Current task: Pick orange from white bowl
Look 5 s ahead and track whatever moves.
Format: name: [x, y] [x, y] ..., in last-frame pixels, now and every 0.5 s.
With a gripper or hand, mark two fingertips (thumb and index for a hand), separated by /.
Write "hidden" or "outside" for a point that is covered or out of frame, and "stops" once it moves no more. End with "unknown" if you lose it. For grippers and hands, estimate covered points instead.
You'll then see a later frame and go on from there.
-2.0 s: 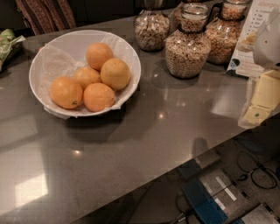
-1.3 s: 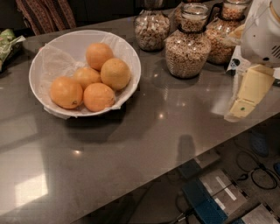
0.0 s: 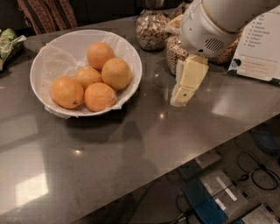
robot gripper with cream fingers: [174, 104]/[166, 29] [144, 101]/[130, 30] [127, 98]/[110, 30] [114, 93]/[95, 28] [109, 90]/[87, 26] [95, 91]/[71, 30] [90, 94]/[65, 33] [88, 103]/[67, 45] [87, 106]/[67, 49] [81, 103]/[65, 56] [79, 104]/[63, 56]

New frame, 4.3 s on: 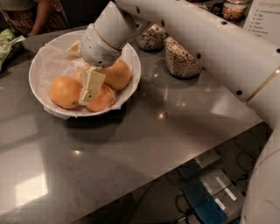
robot gripper with cream fingers: [82, 103]/[66, 56] [80, 104]/[63, 56] [77, 106]/[60, 59] [74, 108]/[57, 63] [72, 110]/[56, 66] [71, 111]/[55, 69] [68, 111]/[54, 74] [66, 109]/[54, 77] [66, 109]/[54, 77] [66, 109]/[54, 77] [66, 107]/[54, 74]
human hand: outside [73, 28]/[77, 30] [69, 26]/[73, 29] [66, 25]/[70, 28] outside outside outside outside outside outside outside

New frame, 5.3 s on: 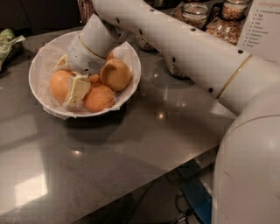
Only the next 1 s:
orange: [66, 86] [74, 77] [87, 66]
robot gripper with cream fingers: [67, 105]/[55, 71] [75, 97]/[62, 62] [88, 87]/[74, 51]

